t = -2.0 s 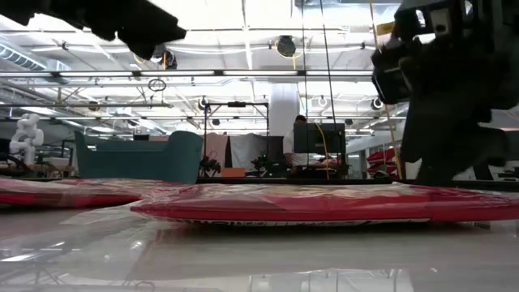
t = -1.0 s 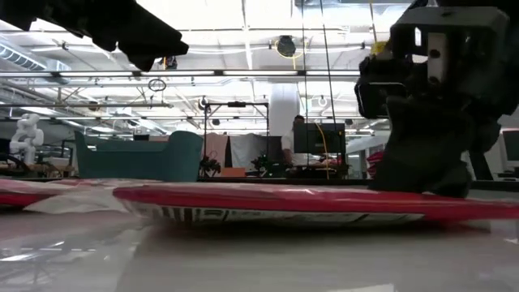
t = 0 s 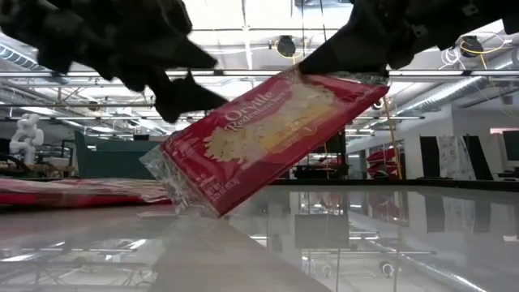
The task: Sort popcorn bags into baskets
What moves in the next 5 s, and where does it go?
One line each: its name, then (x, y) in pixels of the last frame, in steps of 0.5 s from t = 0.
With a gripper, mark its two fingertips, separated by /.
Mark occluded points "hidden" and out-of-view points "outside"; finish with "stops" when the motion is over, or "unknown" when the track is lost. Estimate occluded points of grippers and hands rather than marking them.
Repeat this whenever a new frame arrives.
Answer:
red popcorn bag: (268, 138) (261, 131) (223, 118) (166, 88) (143, 101) (138, 118) (135, 133) hidden hidden hidden hidden
robot's left gripper: (225, 100)/(210, 62) (241, 118)/(232, 96) (208, 99)/(207, 96) (158, 76)/(157, 75) (142, 87)/(141, 87) (141, 117)/(140, 117) (137, 121)/(135, 121) (137, 121)/(138, 124) (167, 75)/(168, 73) (162, 71)/(160, 67) (163, 75)/(161, 72)
robot's right gripper: (300, 68)/(300, 68) (292, 63)/(292, 63) (292, 70)/(294, 74) (303, 90)/(306, 100) (315, 102)/(316, 110) (319, 100)/(319, 108) (325, 98)/(323, 105) (328, 97)/(324, 106) (314, 91)/(314, 105) (246, 131)/(260, 154) (219, 170)/(244, 198)

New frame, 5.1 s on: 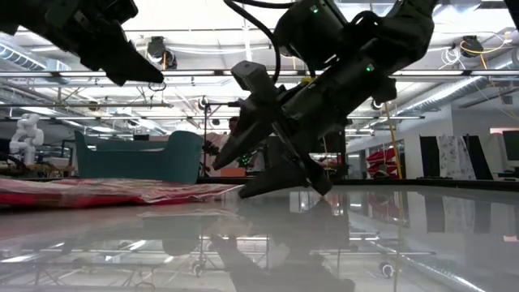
red popcorn bag: (146, 191) (146, 191) (141, 191) (134, 191) (135, 185) (148, 170) (149, 166) (152, 162) (173, 133) (192, 116) (203, 116)
red popcorn bag: (45, 194) (45, 194) (36, 195) (26, 196) (20, 196) stops
robot's left gripper: (163, 78)/(161, 74) (156, 86)/(154, 82) (161, 77)/(158, 73) (160, 77)/(158, 74) (160, 79)/(158, 75) (170, 95)/(163, 83) (184, 133)/(173, 122) (173, 145)/(166, 140) (180, 114)/(180, 113) (211, 50)/(210, 50) (210, 53)/(209, 51)
robot's right gripper: (215, 170)/(239, 197) (215, 171)/(235, 194) (216, 172)/(229, 186) (193, 198)/(204, 208) (197, 182)/(197, 182) (212, 138)/(212, 138) (213, 133)/(213, 133) (211, 129)/(211, 129) (248, 102)/(253, 106) (233, 103)/(247, 120) (232, 99)/(233, 100)

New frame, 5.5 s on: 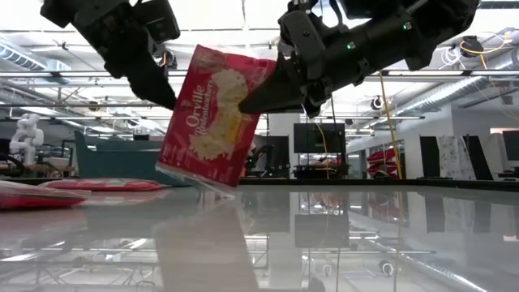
red popcorn bag: (214, 117) (207, 101) (199, 86) (172, 77) (143, 95) (132, 119) (131, 127) (131, 128) (130, 140) (130, 148) (130, 148)
robot's left gripper: (180, 107)/(172, 94) (184, 116)/(178, 106) (188, 97)/(187, 96) (153, 68)/(152, 68) (123, 88)/(122, 88) (119, 110)/(118, 110) (121, 118)/(119, 119) (111, 120)/(110, 120) (127, 115)/(120, 120) (139, 108)/(141, 110) (131, 115)/(129, 115)
robot's right gripper: (241, 108)/(241, 108) (239, 96)/(239, 96) (235, 85)/(236, 87) (253, 114)/(262, 117) (264, 113)/(270, 118) (273, 105)/(277, 111) (275, 104)/(278, 110) (275, 104)/(278, 110) (275, 104)/(278, 110) (273, 101)/(278, 109) (233, 94)/(241, 104)

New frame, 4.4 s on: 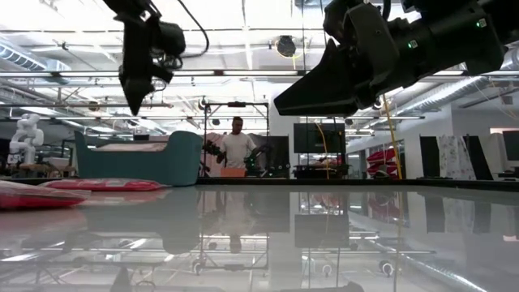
red popcorn bag: (20, 196) (20, 196) (20, 196) (20, 196) (23, 193) (32, 172) (46, 138) (50, 113) (50, 120) (114, 134) (148, 86)
robot's left gripper: (133, 109)/(135, 115) (136, 111)/(134, 112) (127, 128)/(126, 127) (129, 119)/(128, 116) (129, 119)/(128, 116) (126, 121)/(125, 116) (133, 72)/(86, 36) (150, 104)/(101, 69) (123, 136)/(67, 103) (136, 110)/(130, 106) (164, 78)/(162, 76)
robot's right gripper: (275, 104)/(278, 111) (253, 89)/(259, 100) (91, 108)/(114, 113) (37, 176)/(82, 161) (59, 207)/(78, 198) (100, 149)/(100, 149) (113, 94)/(113, 94) (112, 44)/(112, 44) (113, 47)/(113, 47) (149, 53)/(148, 49) (225, 51)/(234, 35)

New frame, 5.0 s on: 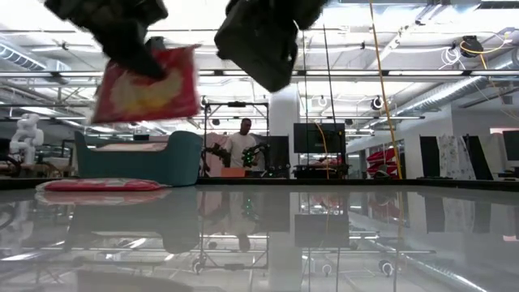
red popcorn bag: (148, 86) (145, 95) (143, 105) (140, 114) (130, 122) (124, 130) (125, 128) (127, 126) (127, 128) (130, 144) (130, 144)
robot's left gripper: (164, 78)/(162, 76) (176, 50)/(175, 50) (166, 79)/(166, 79) (156, 113)/(156, 113) (143, 119)/(143, 119) (129, 127)/(129, 130) (135, 107)/(135, 107) (135, 115)/(134, 114) (128, 125)/(127, 126) (130, 121)/(129, 125) (152, 119)/(156, 118)
robot's right gripper: (225, 51)/(234, 35) (239, 136)/(246, 127) (286, 108)/(291, 103) (317, 82)/(319, 86) (315, 83)/(316, 87) (315, 83)/(316, 86) (315, 83)/(316, 86) (311, 81)/(313, 84) stops

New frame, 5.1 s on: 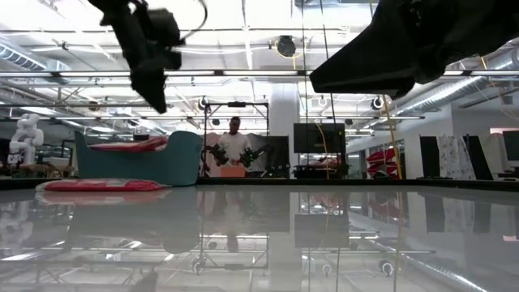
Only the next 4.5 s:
red popcorn bag: (102, 185) (102, 185) (102, 185) (104, 185) (116, 186) (135, 188) (137, 189) (148, 189) (167, 188) (171, 184)
robot's left gripper: (162, 113)/(164, 112) (152, 102)/(149, 99) (119, 128)/(117, 126) (124, 164)/(127, 166) (128, 186)/(131, 189) (157, 163)/(154, 162) (123, 174)/(125, 177) (130, 186)/(131, 188) (146, 197)/(147, 198) (152, 190)/(153, 192)
robot's right gripper: (312, 79)/(314, 85) (254, 64)/(261, 75) (157, 81)/(169, 89) (157, 112)/(169, 117) (161, 121)/(173, 124) (180, 151)/(189, 150) (224, 193)/(227, 181) (219, 191)/(218, 174) (222, 194)/(215, 174) (205, 179)/(205, 177)

